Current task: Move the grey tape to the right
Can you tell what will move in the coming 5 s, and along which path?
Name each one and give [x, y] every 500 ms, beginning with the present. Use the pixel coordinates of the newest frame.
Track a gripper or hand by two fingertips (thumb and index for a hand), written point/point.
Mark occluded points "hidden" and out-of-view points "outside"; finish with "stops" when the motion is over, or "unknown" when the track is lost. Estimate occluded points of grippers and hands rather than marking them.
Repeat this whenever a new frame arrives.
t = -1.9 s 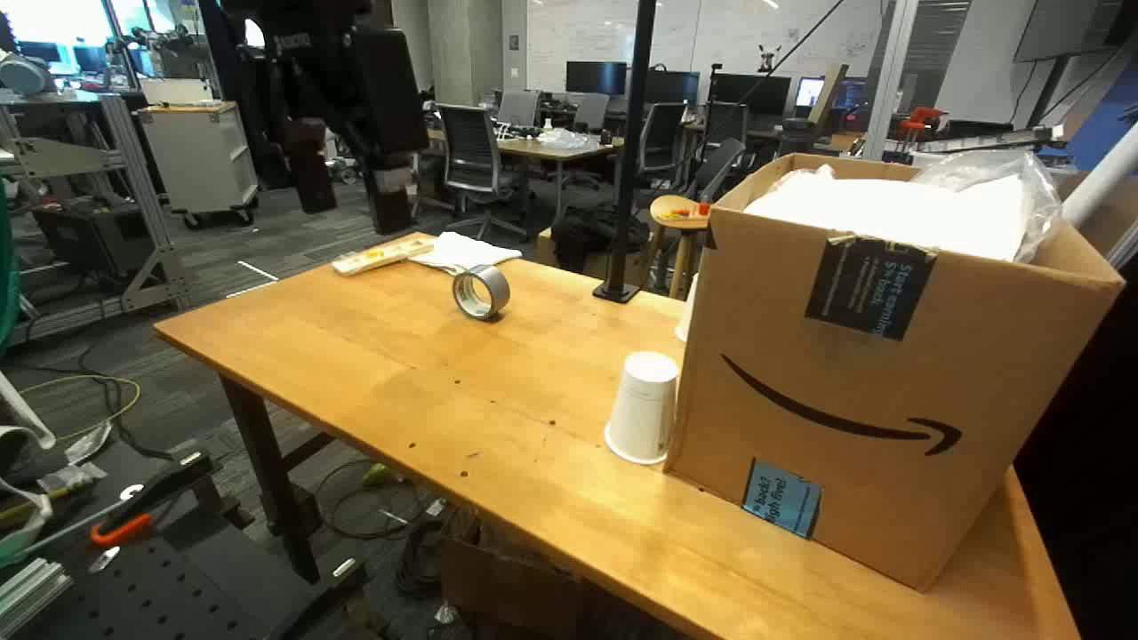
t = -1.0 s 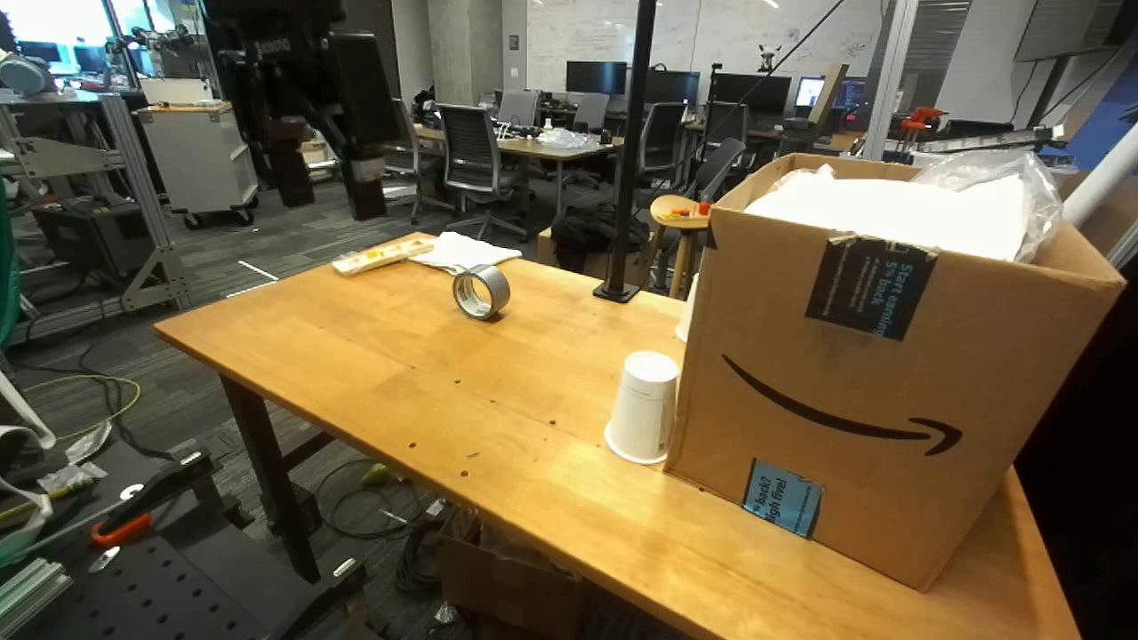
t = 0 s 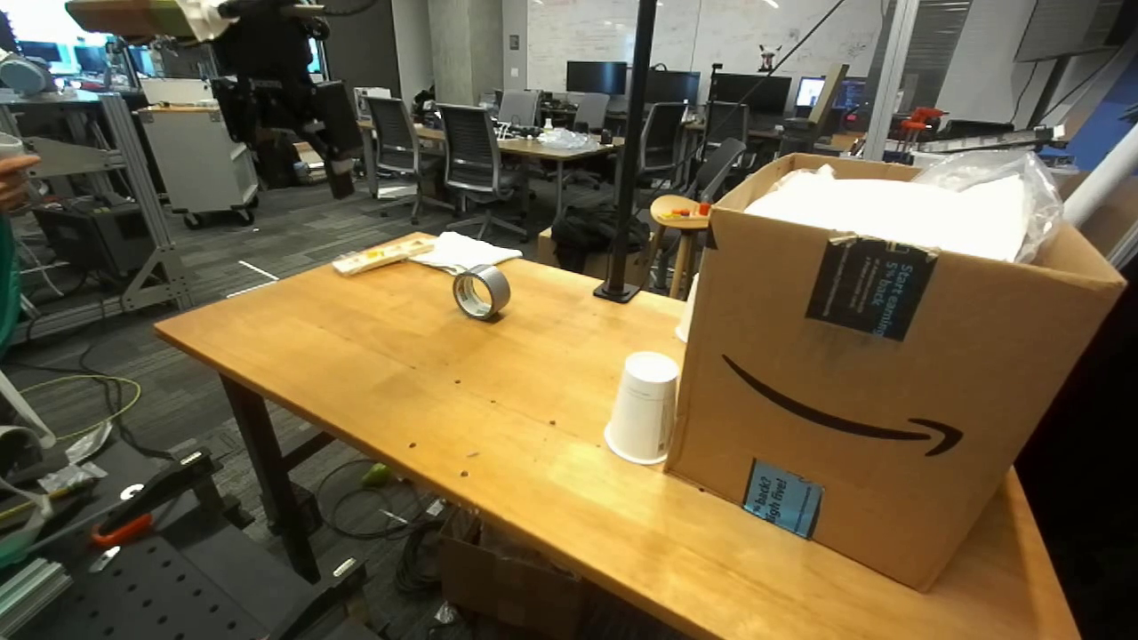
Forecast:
human hand: [11, 149]/[39, 158] [56, 175]/[102, 180] [103, 187]/[140, 190] [129, 208]/[165, 211] [155, 229]/[190, 231] [171, 249]/[205, 251] [144, 265]/[180, 268] [124, 272]/[162, 276] [120, 271]/[159, 274] [126, 272]/[165, 275] [132, 272]/[171, 274]
gripper: [343, 195]/[283, 186] [359, 195]/[301, 191] [381, 203]/[327, 203] [403, 198]/[353, 199] [417, 204]/[373, 203] [443, 225]/[403, 224] [460, 249]/[422, 248] [464, 269]/[426, 266] [452, 281]/[414, 278] stops

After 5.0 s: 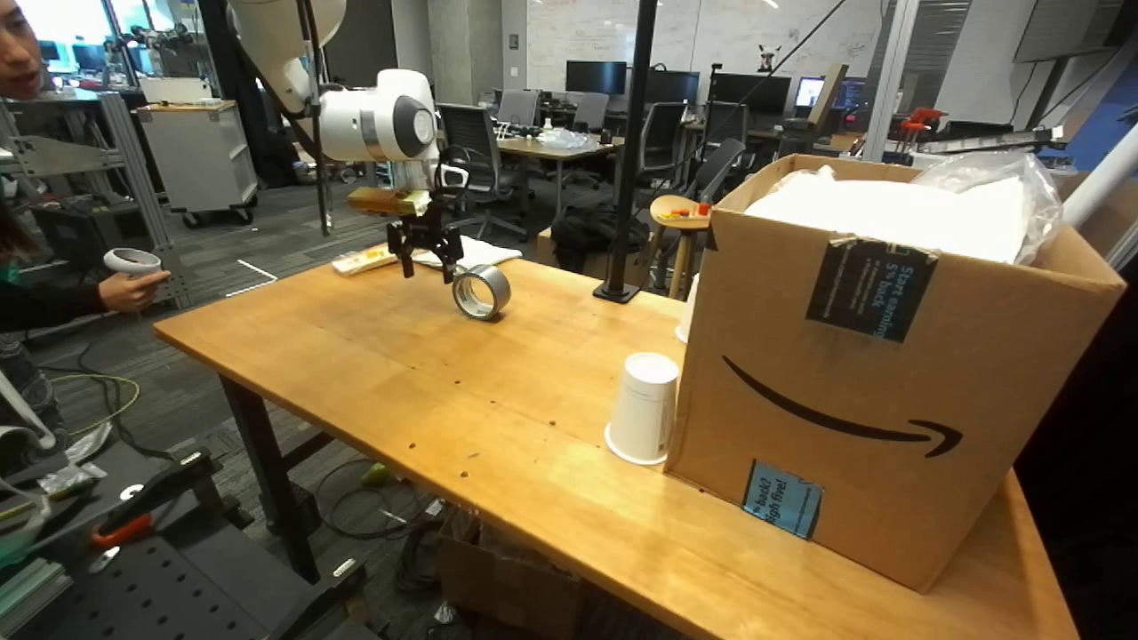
grey tape roll: [480, 292] [481, 292] [495, 295] [497, 297] [506, 300] [515, 303] [532, 309] [563, 318] stops
human hand: [132, 272]/[171, 274] [135, 277]/[174, 277] [132, 277]/[172, 277] [127, 276]/[166, 278] [132, 284]/[172, 286] [136, 291]/[177, 293] [129, 287]/[170, 289] [137, 294]/[178, 296] [140, 306]/[182, 306] [139, 312]/[176, 315] [137, 316]/[173, 319]
gripper: [448, 282]/[411, 277] [457, 279]/[420, 274] [475, 283]/[439, 278] [468, 281]/[431, 277] [471, 287]/[435, 282] [494, 292]/[457, 286] [494, 295]/[457, 289] [494, 297]/[457, 292] [513, 302]/[475, 296] [534, 310]/[496, 303] [544, 315]/[506, 308]

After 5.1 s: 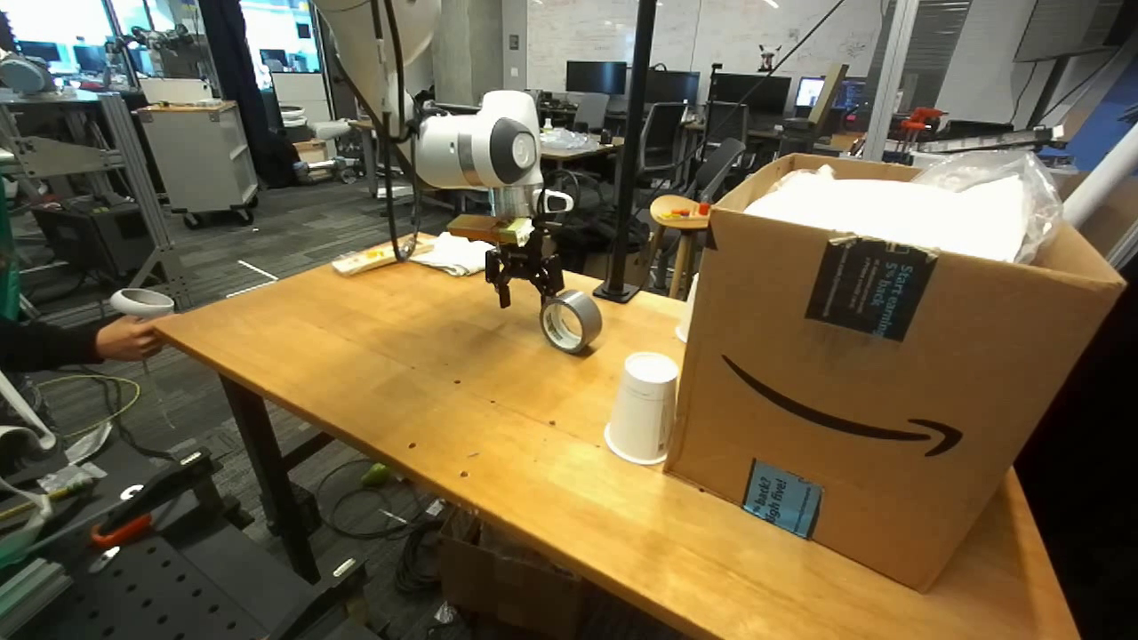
grey tape roll: [571, 322] [577, 323] [585, 327] [582, 325] [580, 325] [580, 325] [589, 328] [611, 335] [650, 346] [671, 352] [674, 352]
human hand: [137, 316]/[173, 320] [129, 313]/[173, 315] [107, 309]/[155, 311] [117, 308]/[165, 309] [133, 314]/[178, 314] [139, 323]/[174, 330] [143, 331]/[174, 343] [152, 340]/[183, 353] [157, 349]/[189, 359] [140, 347]/[178, 352] [139, 346]/[178, 351]
gripper: [545, 315]/[507, 308] [554, 316]/[514, 309] [555, 320]/[515, 312] [545, 323]/[504, 315] [544, 321]/[502, 313] [547, 316]/[505, 309] [553, 320]/[509, 314] [574, 325]/[528, 318] [603, 330]/[555, 323] [634, 339]/[583, 332] [631, 343]/[579, 336]

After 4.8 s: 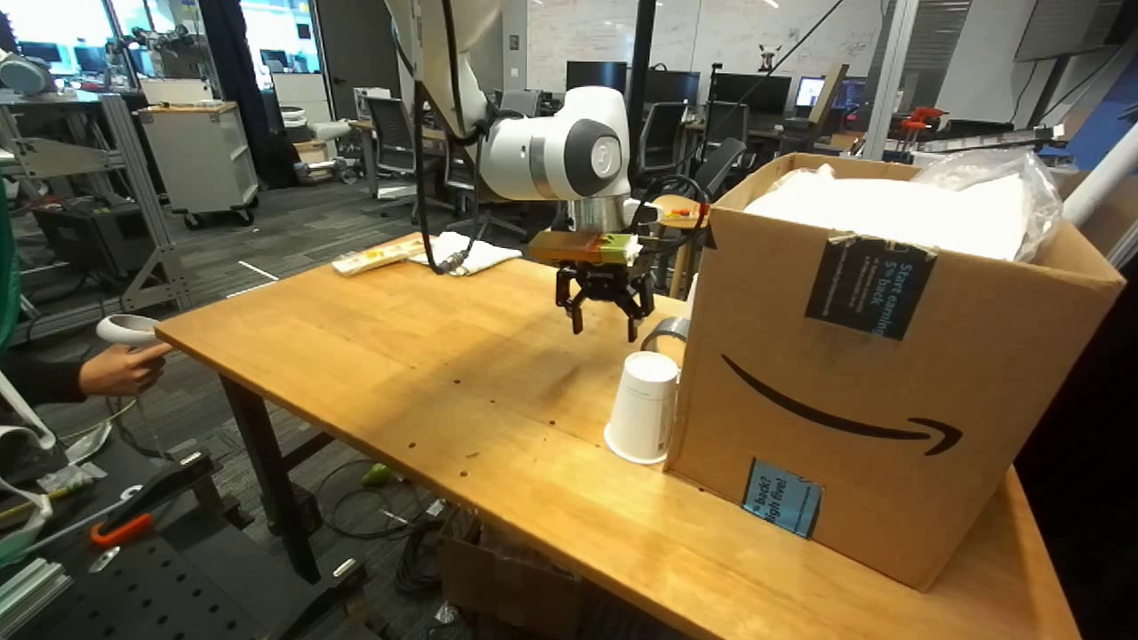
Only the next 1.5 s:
human hand: [128, 345]/[171, 347] [155, 348]/[190, 357] [156, 339]/[192, 349] [103, 306]/[153, 304]
gripper: [631, 342]/[580, 335] [636, 342]/[585, 336] [657, 331]/[605, 324] [650, 327]/[597, 322]

